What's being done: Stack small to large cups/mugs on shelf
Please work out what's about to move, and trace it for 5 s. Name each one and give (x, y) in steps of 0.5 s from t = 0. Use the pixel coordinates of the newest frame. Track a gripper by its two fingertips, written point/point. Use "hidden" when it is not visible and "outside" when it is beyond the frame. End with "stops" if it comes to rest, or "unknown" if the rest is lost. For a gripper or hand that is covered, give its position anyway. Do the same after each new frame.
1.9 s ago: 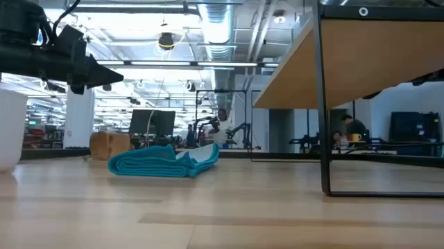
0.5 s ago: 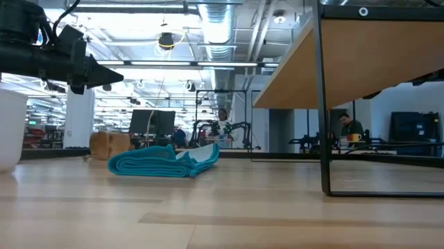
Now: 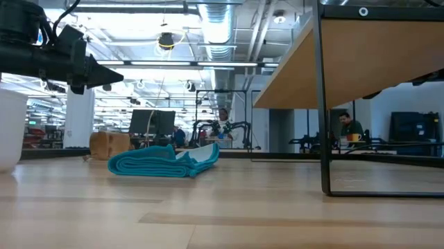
robot's left gripper: (123, 79)/(123, 79) (123, 79)/(123, 79) (123, 79)/(123, 79) (123, 79)/(123, 79) (123, 79)/(123, 79) (123, 79)/(123, 79) (123, 79)/(123, 79) (123, 80)/(124, 78) (121, 70)/(123, 70) (121, 62)/(123, 61) (121, 72)/(122, 71)

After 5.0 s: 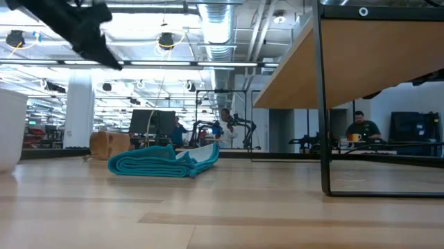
robot's left gripper: (121, 72)/(122, 71) (121, 99)/(122, 99) (125, 101)/(125, 101) (118, 104)/(119, 104) (112, 116)/(115, 117) (115, 108)/(118, 110) (101, 121)/(104, 123) (111, 122)/(113, 124) (105, 126)/(108, 127) (105, 145)/(106, 147) (107, 147)/(107, 147)

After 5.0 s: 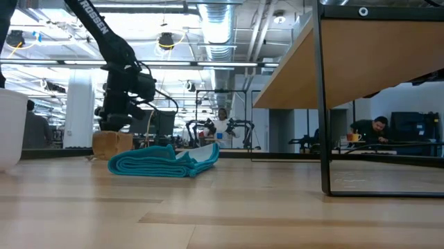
brown wooden cup: (112, 145) (126, 142) (161, 116) (200, 58) (235, 22) (265, 25) (272, 43) (276, 55) stops
robot's left gripper: (107, 147)/(107, 147) (120, 139)/(121, 139) (158, 119)/(158, 119) (200, 72)/(200, 71) (230, 28)/(231, 27) (263, 39)/(263, 38) (273, 66)/(274, 65) (272, 71)/(273, 70) stops

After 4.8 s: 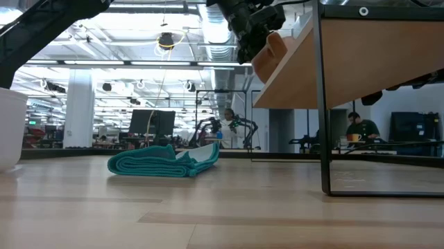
brown wooden cup: (277, 59) (277, 58) (277, 57) (277, 56) (278, 57) (280, 57) (285, 59) (289, 61) (289, 61) (293, 58) (297, 54)
robot's left gripper: (275, 72)/(275, 71) (272, 73)/(273, 72) (275, 71)/(276, 70) (277, 69)/(277, 68) (277, 69)/(278, 68) (279, 68)/(280, 66) (281, 68)/(283, 65) (285, 66)/(288, 62) (295, 76)/(298, 73) (312, 61)/(313, 57) (321, 61)/(321, 57)

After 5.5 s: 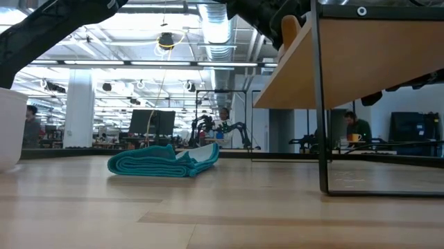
brown wooden cup: (300, 50) (302, 53) (303, 53) (303, 53) (303, 53) (300, 55) (292, 61) (286, 65) (284, 68) (282, 72) (281, 75)
robot's left gripper: (324, 61)/(324, 57) (318, 56)/(319, 52) (299, 23)/(300, 16) outside outside (300, 33)/(305, 21) (295, 45)/(299, 39) (293, 51)/(297, 46) (295, 51)/(299, 46) (292, 55)/(295, 49) (287, 62)/(290, 57)

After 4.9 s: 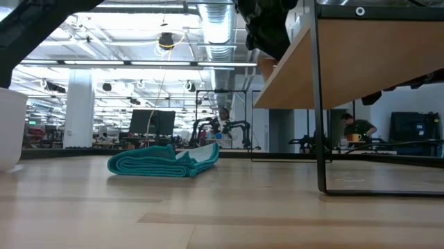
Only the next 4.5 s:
robot's left gripper: (286, 62)/(290, 57) (288, 61)/(291, 57) (285, 50)/(289, 46) (265, 12)/(268, 8) (264, 6)/(268, 2) (251, 10)/(254, 6) (220, 11)/(224, 7) (188, 18)/(190, 14) (177, 40)/(180, 37) (174, 53)/(177, 50)
robot's right gripper: (340, 75)/(339, 77) (338, 78)/(337, 79) (338, 78)/(338, 80) (338, 79)/(338, 80) (339, 84)/(338, 85) (341, 85)/(340, 86) (346, 71)/(346, 73) (353, 44)/(353, 46) (364, 21)/(363, 24) (374, 15)/(373, 16)

